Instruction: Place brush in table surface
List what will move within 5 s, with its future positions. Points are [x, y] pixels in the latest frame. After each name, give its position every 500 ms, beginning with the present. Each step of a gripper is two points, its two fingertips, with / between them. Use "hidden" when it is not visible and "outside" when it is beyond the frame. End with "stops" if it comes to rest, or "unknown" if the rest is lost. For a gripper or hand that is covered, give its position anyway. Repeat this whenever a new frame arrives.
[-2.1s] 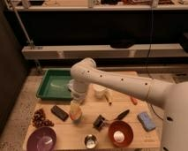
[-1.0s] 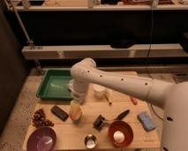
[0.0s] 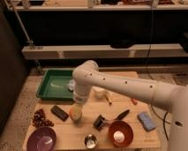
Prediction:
robot's right gripper: [81, 102]/[75, 116] [86, 109]/[81, 125] [93, 113]/[89, 129] [98, 113]/[94, 129] [99, 114]/[94, 129] [101, 115]/[96, 131] [106, 119]/[102, 134] stops

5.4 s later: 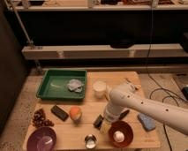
robot's right gripper: [106, 119]/[102, 134] [107, 112]/[104, 128] [108, 112]/[106, 129] [108, 112]/[106, 129] [107, 113]/[107, 131] [106, 113]/[105, 131] [105, 114]/[104, 132] [105, 115]/[104, 132] [105, 116]/[104, 133] [105, 116]/[104, 132] [103, 119]/[103, 130]

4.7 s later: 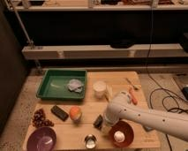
black-handled brush: [111, 120] [110, 121] [107, 123] [101, 126] [98, 127] stops
robot's right gripper: [105, 116]/[104, 132] [103, 121]/[103, 127] [102, 123]/[102, 124] [101, 116]/[101, 117] [101, 110]/[101, 112] [99, 108]/[99, 123] [100, 110]/[101, 132] [100, 114]/[103, 136] [98, 118]/[103, 139] [99, 119]/[103, 140] [102, 118]/[104, 140]

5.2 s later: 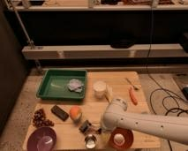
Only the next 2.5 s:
red bowl: [121, 136] [121, 136] [118, 137] [120, 138] [123, 138] [125, 139]
robot's right gripper: [102, 118]/[104, 140] [102, 117]/[104, 140] [96, 117]/[99, 139] [94, 117]/[98, 139] [95, 121]/[97, 136] [96, 127]/[96, 130]

